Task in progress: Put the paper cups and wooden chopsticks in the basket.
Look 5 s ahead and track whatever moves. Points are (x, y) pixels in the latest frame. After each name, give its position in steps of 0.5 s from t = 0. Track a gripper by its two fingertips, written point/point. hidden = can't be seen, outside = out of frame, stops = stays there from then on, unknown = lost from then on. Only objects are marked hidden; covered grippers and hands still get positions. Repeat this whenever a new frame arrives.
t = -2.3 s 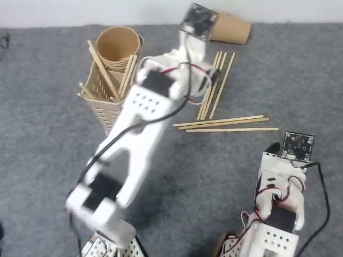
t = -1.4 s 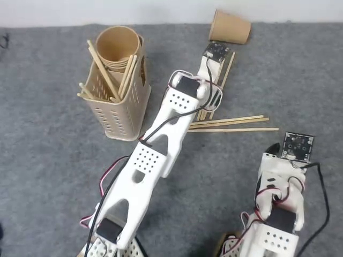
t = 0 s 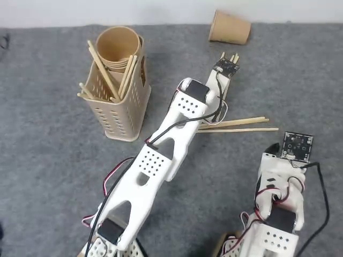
wooden chopstick: (211, 86) (214, 86) (215, 88) (215, 89) (214, 90) (214, 90) (215, 91) (216, 92) (222, 91) (199, 77) (125, 44)
wooden chopstick: (219, 87) (222, 89) (222, 99) (220, 103) (219, 100) (218, 97) (221, 96) (223, 95) stops
wooden chopstick: (225, 88) (227, 89) (230, 90) (232, 90) stops
left gripper: (208, 103)/(214, 105) (212, 98)/(217, 101) (216, 91)/(228, 97) (213, 91)/(228, 99) (205, 96)/(219, 103) (200, 100)/(211, 106) (203, 103)/(211, 108) (205, 106)/(211, 109) (211, 105)/(215, 108) (189, 86)/(193, 88) (120, 43)/(126, 43)

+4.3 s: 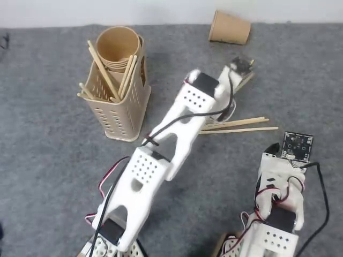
wooden chopstick: (228, 90) (155, 57) (81, 24) (93, 32) (99, 50) (99, 72) (99, 78) stops
left gripper: (217, 103)/(220, 105) (148, 60)/(153, 61) (79, 17)/(86, 17) (91, 37)/(98, 36) (96, 48)/(111, 46) (111, 54)/(140, 54) (174, 89)/(199, 98) (204, 101)/(218, 110) (198, 97)/(211, 105) (207, 105)/(217, 113) (201, 111)/(212, 123)

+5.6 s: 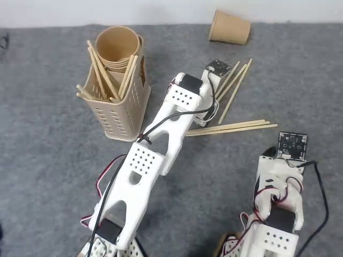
wooden chopstick: (219, 93) (219, 94) (214, 100) (200, 125) (198, 142) (197, 146) (197, 146) (197, 146) (198, 147) (201, 152) (198, 148)
wooden chopstick: (224, 94) (224, 95) (220, 101) (206, 125) (201, 143) (201, 147) stops
wooden chopstick: (235, 91) (236, 92) (239, 93) (240, 93) (247, 95) stops
wooden chopstick: (232, 131) (232, 131) (232, 132) (232, 134) (232, 134) (232, 134) (232, 134) (232, 137) (223, 134) stops
left gripper: (196, 110)/(206, 122) (200, 110)/(207, 119) (194, 119)/(200, 129) (180, 143)/(185, 152) (175, 165)/(181, 174) (186, 149)/(198, 159) (192, 142)/(205, 152) (201, 141)/(210, 150) (202, 145)/(208, 153) (201, 148)/(208, 157) (200, 148)/(205, 155)

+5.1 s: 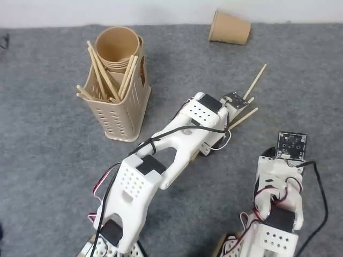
wooden chopstick: (197, 147) (196, 146) (195, 145) (194, 144) (193, 143) (192, 141) (189, 140) (180, 142) (178, 151) (177, 159) (176, 161)
wooden chopstick: (200, 148) (203, 152) stops
wooden chopstick: (216, 126) (216, 126) (216, 125) (214, 124) (213, 122) (212, 118) (209, 113) (194, 96) (149, 62) (104, 28) (99, 40)
left gripper: (199, 148)/(204, 154) (199, 146)/(203, 152) (198, 143)/(204, 150) (198, 144)/(203, 151) (198, 143)/(202, 148) (199, 137)/(203, 141) (199, 127)/(203, 131) (188, 102)/(194, 105) (144, 64)/(151, 65) (100, 26)/(108, 25) (94, 41)/(105, 40)

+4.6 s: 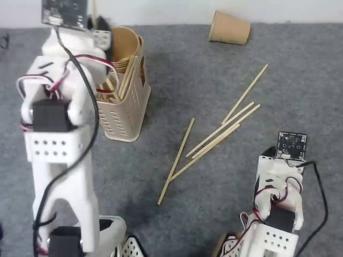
wooden chopstick: hidden hidden (100, 78) (91, 108) (89, 113) (102, 77) stops
wooden chopstick: (176, 161) (176, 161) (176, 161) (176, 161) (176, 161) (176, 161) (176, 161) (176, 161) (177, 161) (178, 162) (170, 144)
wooden chopstick: (95, 21) (99, 46) (103, 78) (93, 111) (92, 115) (106, 78) stops
beige plastic basket: (118, 94) (118, 94) (118, 94) (111, 106) (110, 106) (117, 88) stops
stack of brown paper cups: (119, 51) (119, 51) (119, 51) (103, 79) (98, 82) (115, 46) stops
left gripper: (91, 18)/(100, 17) (92, 44)/(107, 43) (79, 59)/(115, 57) (61, 123)/(91, 116) (62, 126)/(91, 117) (68, 84)/(104, 76) (34, 99)/(66, 87) (0, 140)/(21, 127) outside outside outside
right gripper: (274, 147)/(279, 148) (272, 147)/(278, 148) (267, 148)/(276, 149) (256, 143)/(279, 135) (250, 140)/(279, 125) (248, 142)/(278, 126) (238, 125)/(264, 109) (205, 117)/(219, 102) (179, 148)/(182, 133) (178, 155)/(183, 148) (171, 143)/(177, 141)

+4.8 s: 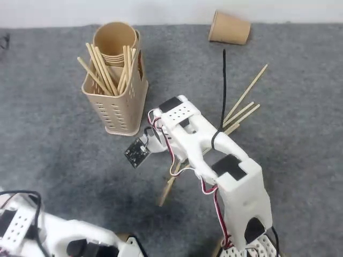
wooden chopstick: (178, 163) (158, 116) (137, 69) (112, 30) (83, 49) (59, 105) (28, 137) (29, 139) stops
right gripper: (177, 160)/(183, 157) (162, 119)/(167, 116) (146, 79)/(152, 76) (121, 44)/(127, 39) (83, 49)/(95, 40) (102, 55)/(122, 42) (146, 45)/(166, 33) (179, 79)/(198, 67) (212, 113)/(230, 101) (230, 137)/(248, 126) (227, 146)/(244, 136)

